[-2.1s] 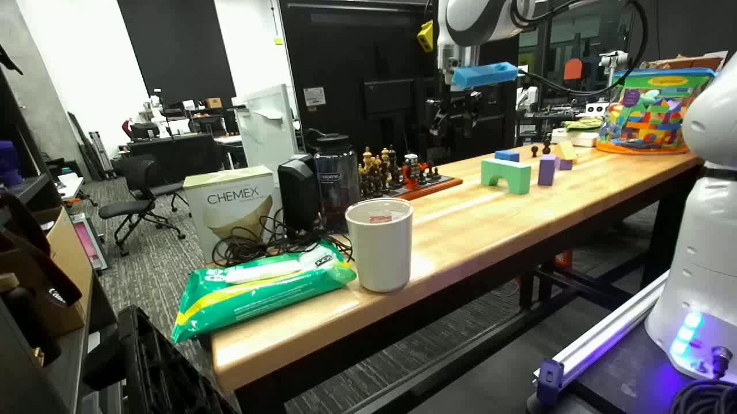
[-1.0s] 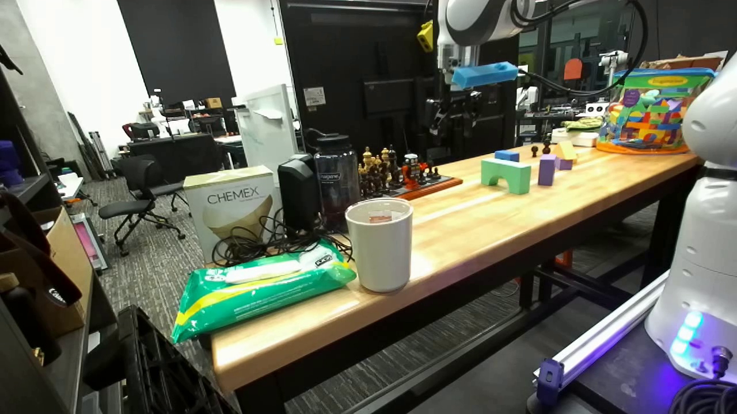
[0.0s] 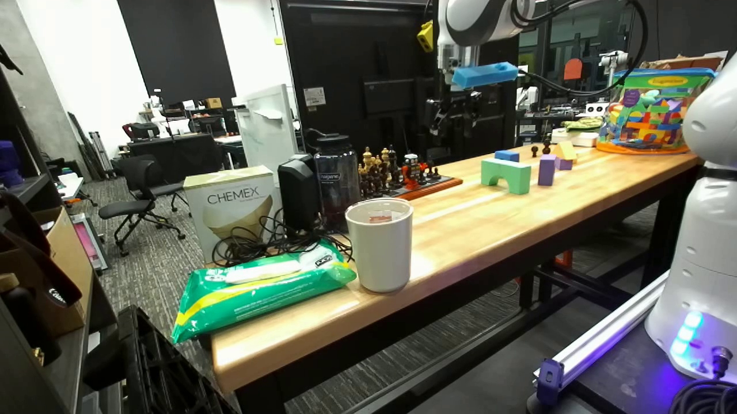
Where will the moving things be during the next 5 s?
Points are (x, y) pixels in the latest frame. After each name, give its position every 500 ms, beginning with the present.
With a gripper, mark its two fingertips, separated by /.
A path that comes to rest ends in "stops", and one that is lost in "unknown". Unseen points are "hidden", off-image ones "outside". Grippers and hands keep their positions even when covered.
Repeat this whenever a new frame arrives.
gripper: (467, 138)/(439, 145) (485, 153)/(457, 162) (514, 167)/(483, 173) (534, 168)/(501, 172) (547, 155)/(509, 159) (566, 155)/(527, 158) (565, 158)/(525, 159) (561, 158)/(522, 158) (561, 161)/(525, 158) (579, 154)/(541, 154) (575, 149)/(538, 151)

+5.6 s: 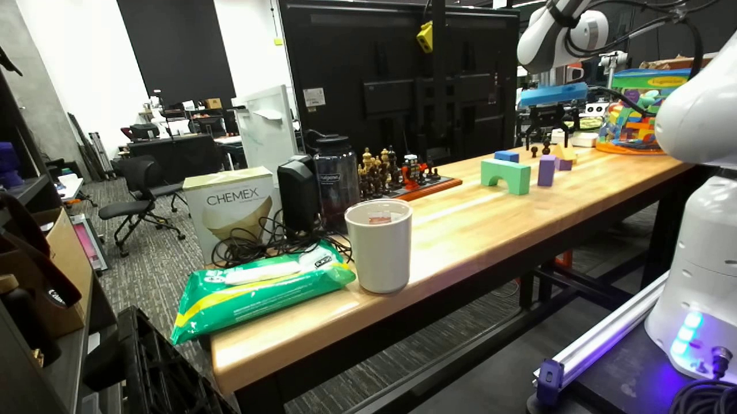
purple block with round hole: (547, 170) (547, 170) (547, 170) (550, 169) (552, 159) (559, 137) (556, 131) (551, 125) (545, 126) (536, 131) (527, 137)
gripper: (564, 148)/(529, 151) (566, 159)/(532, 162) (563, 167)/(539, 168) (559, 168)/(544, 169) (561, 157)/(546, 159) (568, 134)/(551, 137) (567, 114)/(552, 119) (559, 115)/(548, 120) (556, 121)/(547, 124) (545, 123)/(535, 126) (533, 129)/(523, 132)

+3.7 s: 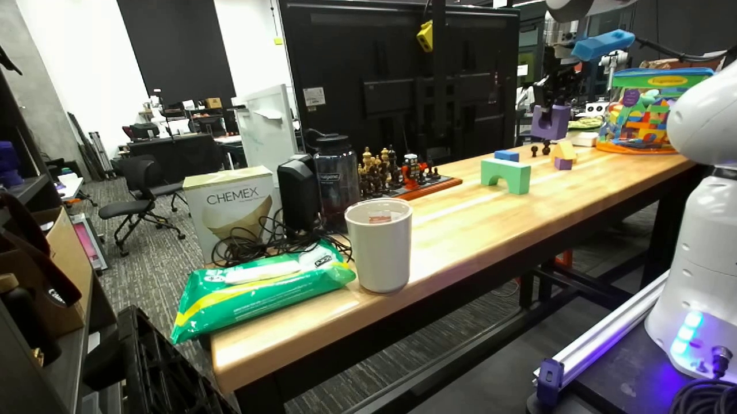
purple block with round hole: (549, 123) (541, 129) (532, 134) (524, 139) (520, 144) (518, 146) stops
gripper: (557, 118)/(546, 122) (553, 123)/(543, 126) (539, 124)/(528, 127) (530, 136)/(520, 139) (526, 142)/(516, 145) (523, 142)/(513, 145) stops

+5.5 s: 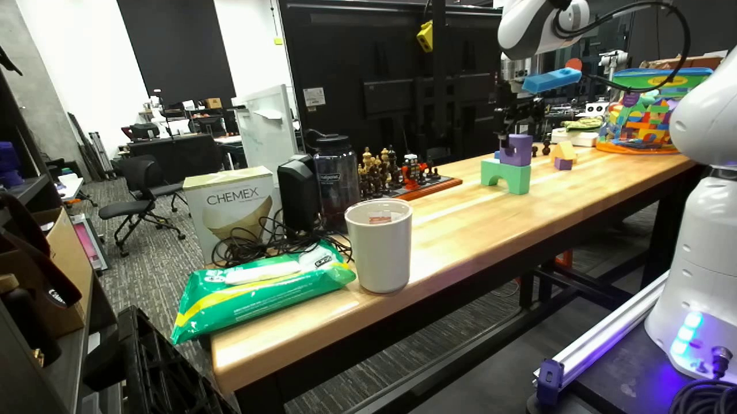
gripper: (530, 141)/(507, 149) (535, 129)/(507, 136) (548, 115)/(514, 117) (561, 118)/(524, 117) (564, 125)/(530, 120) (568, 129)/(537, 124) (565, 131)/(535, 126) (551, 132)/(522, 128) (538, 134)/(509, 129) (532, 145)/(504, 141) (528, 154)/(501, 151)

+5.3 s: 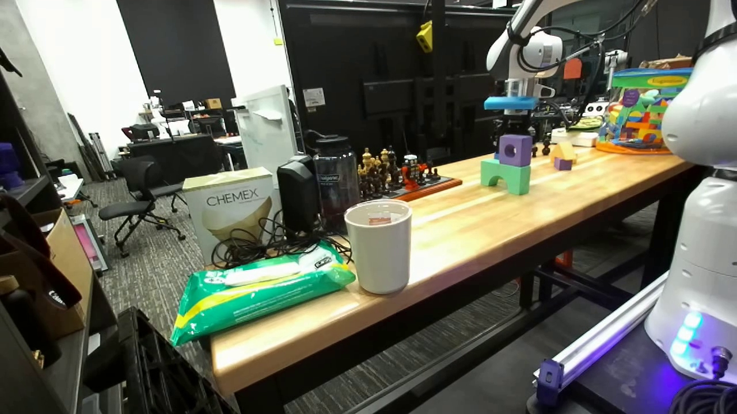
gripper: (527, 157)/(500, 154) (521, 161)/(503, 159) (513, 160)/(512, 160) (517, 154)/(516, 154) (523, 142)/(516, 141) (532, 142)/(508, 141) (545, 132)/(514, 131) (559, 129)/(529, 131) (555, 131)/(531, 136) (539, 131)/(518, 138) (537, 132)/(515, 138)

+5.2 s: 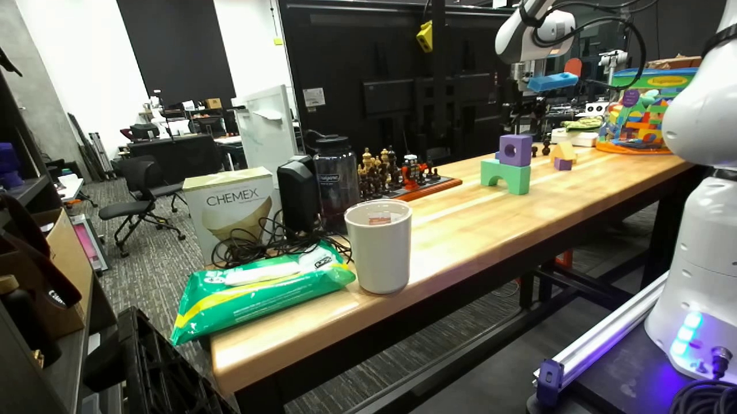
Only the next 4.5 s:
blue block with round hole: (508, 163) (508, 163) (508, 163) (506, 163) (506, 163) (504, 152) (501, 136) (490, 130) (483, 128) (482, 132)
gripper: (532, 134)/(510, 139) (523, 147)/(505, 149) (520, 152)/(503, 155) (513, 155)/(503, 157) (511, 155)/(505, 156) (512, 148)/(505, 149) (506, 127)/(499, 129) (495, 120)/(488, 121) (488, 119)/(481, 120) (487, 122)/(480, 124)

